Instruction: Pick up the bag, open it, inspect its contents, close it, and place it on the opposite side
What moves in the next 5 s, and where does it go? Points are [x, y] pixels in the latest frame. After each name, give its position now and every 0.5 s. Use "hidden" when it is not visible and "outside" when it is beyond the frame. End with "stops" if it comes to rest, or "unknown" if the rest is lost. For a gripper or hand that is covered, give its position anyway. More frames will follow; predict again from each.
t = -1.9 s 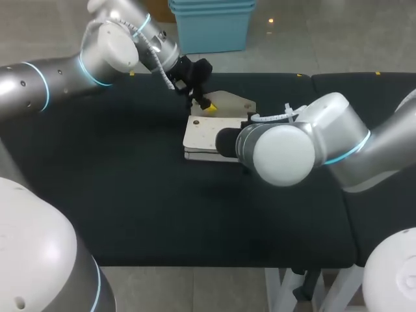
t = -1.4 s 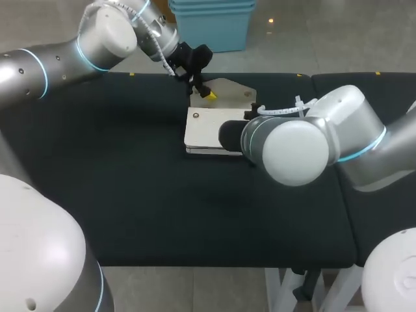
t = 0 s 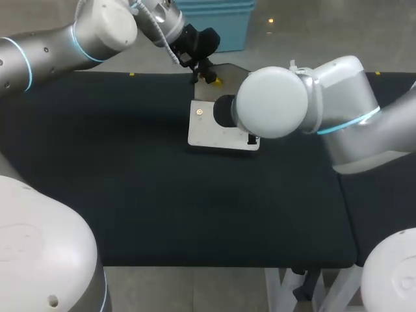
robot's right gripper: [248, 110] [249, 98] [249, 92] [243, 96] [243, 107] [243, 112] [244, 98] [245, 105] [242, 110] [244, 111] [243, 116]

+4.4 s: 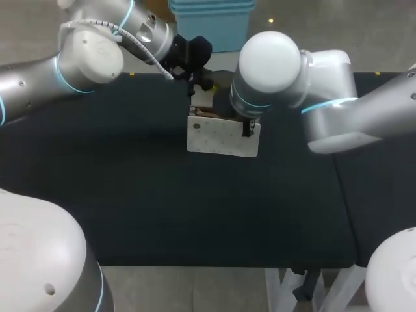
robot's right gripper: [243, 112] [243, 115] [243, 119] [241, 122] [240, 123] [240, 123] [240, 122] [240, 116] [243, 104] stops

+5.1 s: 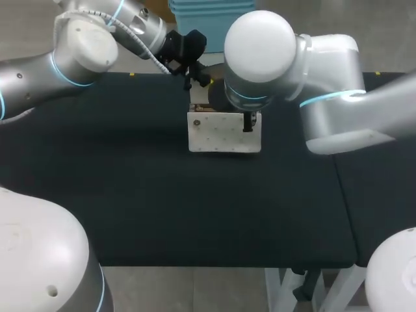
small white flap bag: [224, 110] [221, 113] [219, 114] [217, 117] [215, 117] [215, 119] [214, 122] [212, 124] [212, 125] stops
robot's left gripper: [214, 80] [211, 85] [209, 88] [209, 91] [208, 91] [209, 94] [209, 100] [209, 102] [208, 103] stops
robot's right gripper: [245, 104] [244, 110] [239, 120] [239, 130] [236, 144] [233, 149] [233, 145] [237, 141] [235, 141] [233, 140] [232, 140]

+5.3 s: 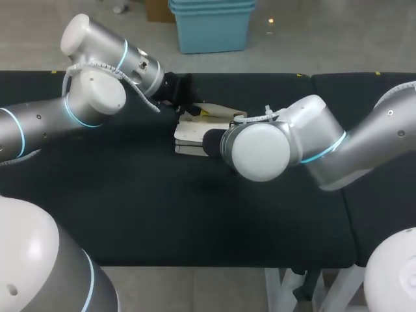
robot's left gripper: [205, 110] [203, 107] [200, 100] [200, 107] [200, 108] [199, 113] [197, 119] [197, 119] [198, 114] [199, 110] [197, 109]

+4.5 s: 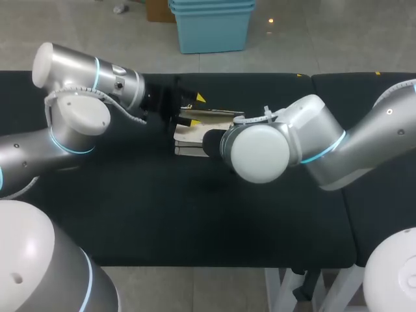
robot's left gripper: [199, 110] [197, 109] [192, 105] [187, 104] [181, 102] [176, 99] [180, 102] [185, 102] [190, 102] [192, 103] [195, 104]
robot's right gripper: [231, 140] [234, 136] [242, 124] [247, 121] [246, 113] [249, 105] [235, 114] [237, 126] [233, 136] stops

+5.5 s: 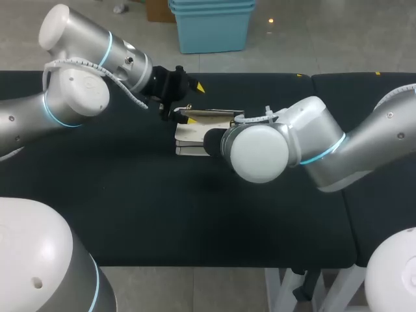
robot's left gripper: [196, 105] [198, 105] [197, 106] [197, 111] [195, 124] [194, 126] [192, 124] [194, 121] [194, 124] [194, 123] [197, 122]

